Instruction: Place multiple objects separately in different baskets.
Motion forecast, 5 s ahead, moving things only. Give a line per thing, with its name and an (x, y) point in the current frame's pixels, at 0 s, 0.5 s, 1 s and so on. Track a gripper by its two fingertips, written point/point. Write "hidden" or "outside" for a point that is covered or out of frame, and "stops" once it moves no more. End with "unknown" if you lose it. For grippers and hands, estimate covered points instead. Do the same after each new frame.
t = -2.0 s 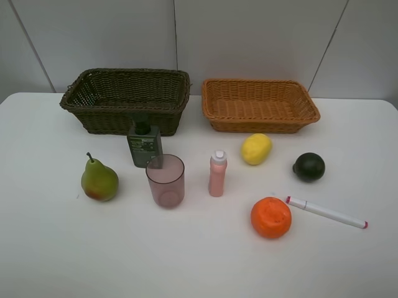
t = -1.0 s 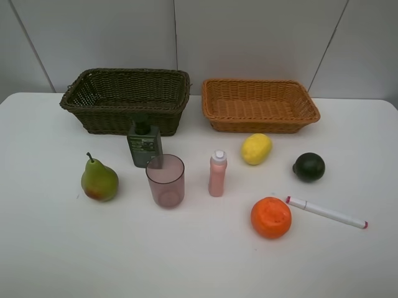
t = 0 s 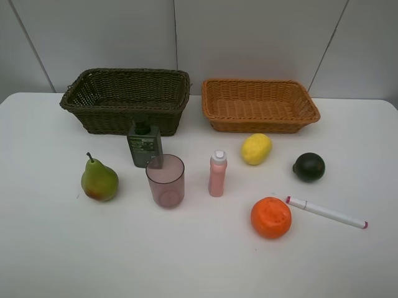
robot gripper: outside outside outside outside (351, 115)/(396, 118) (338, 126)/(381, 129) (319, 142)/(359, 145) (300, 158)/(337, 161) (292, 169)/(326, 172) (292, 177)/(322, 180) (292, 175)/(322, 178)

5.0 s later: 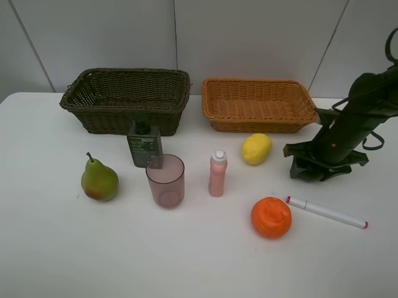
dark round fruit: (309, 167) (318, 144) (319, 81) (300, 80) (285, 105) (285, 106) (284, 107) (284, 107) (284, 107) (284, 107) hidden
robot gripper: (292, 177)/(322, 180) (298, 153)/(330, 157) (299, 89)/(330, 93) (283, 87)/(312, 90) (270, 111)/(298, 113) (270, 111)/(297, 113) (266, 111)/(299, 114) (264, 110)/(301, 112) (269, 95)/(310, 98) (248, 106)/(291, 109) (239, 121)/(282, 131)

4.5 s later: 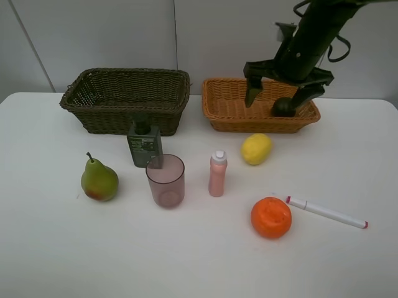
yellow lemon: (256, 149) (256, 149) (256, 149) (256, 149) (257, 149) (258, 142) (261, 121) (265, 100) (263, 88) (251, 95) (249, 96)
robot gripper: (247, 107)/(290, 110) (239, 122)/(282, 131) (231, 136)/(273, 153) (232, 143)/(269, 161) (238, 144)/(268, 160) (244, 137)/(269, 151) (246, 116)/(273, 129) (249, 95)/(277, 106) (248, 84)/(276, 92) (238, 91)/(264, 96) (236, 93)/(262, 98)

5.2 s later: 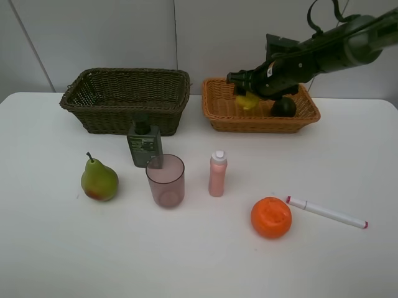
robot gripper: (235, 94)/(261, 99) (233, 94)/(268, 99) (233, 96)/(277, 102) (242, 110)/(293, 114) (251, 124)/(310, 126) (245, 168)/(303, 171) (246, 205)/(303, 207) (243, 213)/(299, 216) (241, 221)/(295, 224) (244, 225)/(290, 227) (247, 226)/(288, 228)

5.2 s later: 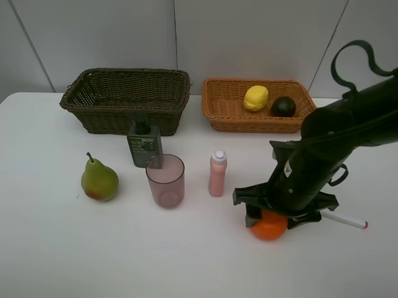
orange fruit: (269, 220) (267, 155) (266, 102) (259, 83) (247, 84) (242, 91) (239, 100) (239, 103) stops
robot gripper: (248, 227)/(289, 228) (246, 162)/(288, 163) (246, 109)/(286, 110) (241, 86)/(276, 90) (232, 86)/(262, 90) (228, 93)/(256, 97) (225, 101)/(254, 104) (225, 102)/(259, 106) (225, 102)/(265, 107) (225, 102)/(272, 108) (210, 121)/(263, 125)

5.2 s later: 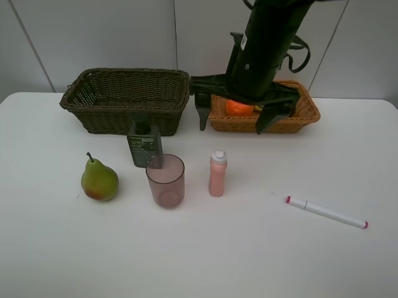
pink bottle with white cap: (218, 173) (218, 173) (218, 173) (218, 174) (218, 174) (219, 174) (221, 165) (218, 110) (186, 50) (174, 61) (170, 84)
robot gripper: (202, 130)/(258, 133) (197, 155)/(248, 160) (196, 169)/(244, 171) (201, 171)/(239, 172) (205, 173)/(234, 173) (210, 174)/(229, 174) (212, 165)/(231, 165) (208, 108)/(228, 107) (178, 46)/(197, 48) (167, 58)/(184, 61) (164, 84)/(179, 86)

